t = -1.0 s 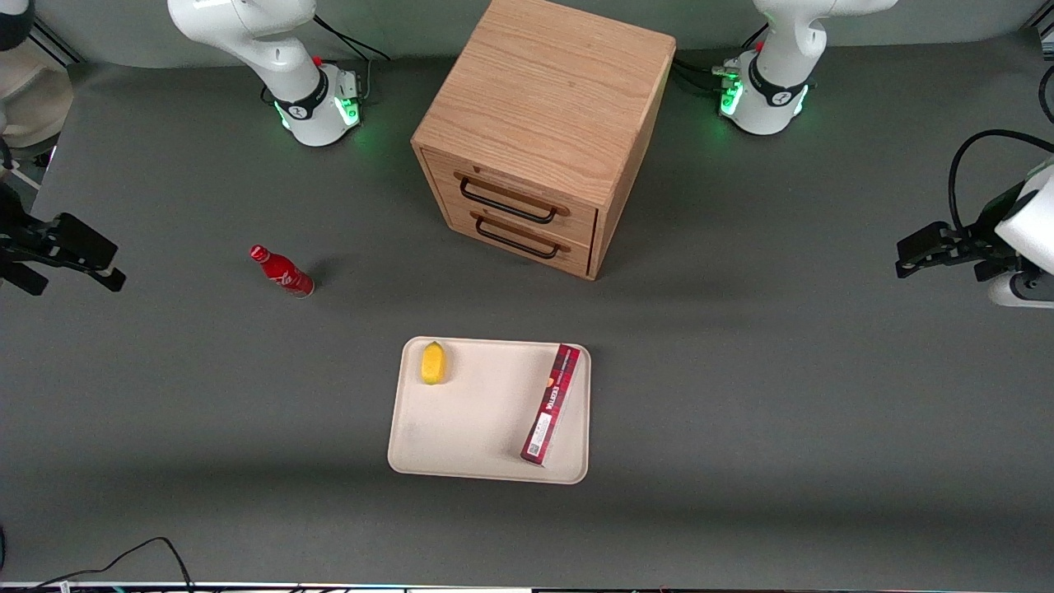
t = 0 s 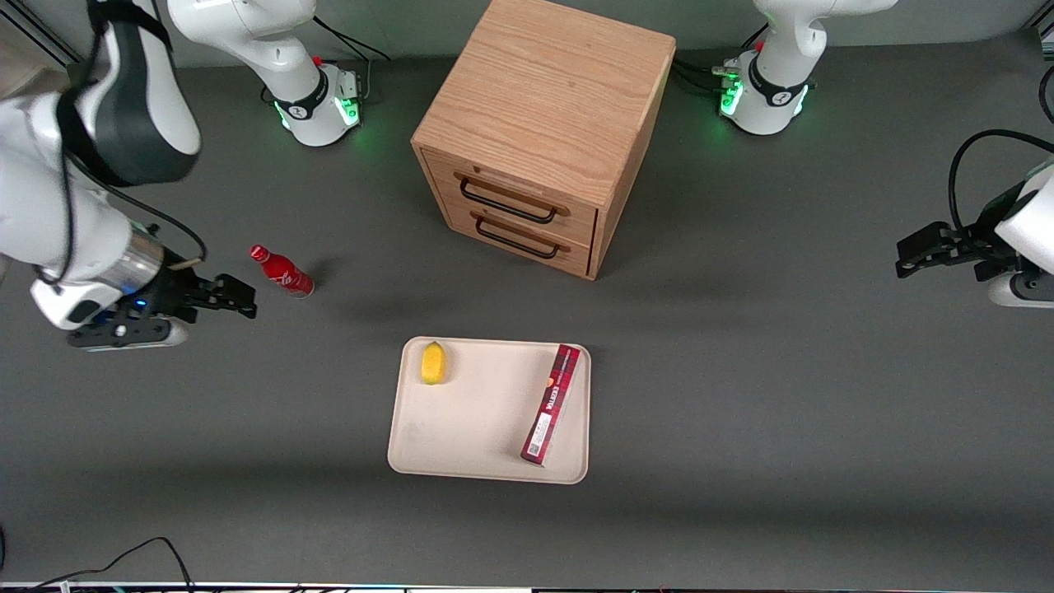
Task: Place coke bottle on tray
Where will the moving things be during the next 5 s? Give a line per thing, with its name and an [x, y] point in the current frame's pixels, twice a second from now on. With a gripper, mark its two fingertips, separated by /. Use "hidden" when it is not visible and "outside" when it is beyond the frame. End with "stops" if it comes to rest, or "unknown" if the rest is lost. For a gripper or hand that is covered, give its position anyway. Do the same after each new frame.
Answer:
red coke bottle: [283, 272] [283, 272] [283, 272] [286, 271] [289, 275] [307, 310] [358, 375] [400, 409] [412, 417] stops
gripper: [198, 317]/[252, 313] [238, 299]/[284, 295] [229, 273]/[271, 268] [250, 268]/[282, 264] [266, 265]/[280, 264] [266, 295]/[282, 293] [335, 375]/[353, 373] [376, 407]/[393, 406] [391, 413]/[408, 412] [376, 421]/[416, 419] [207, 358]/[270, 358]

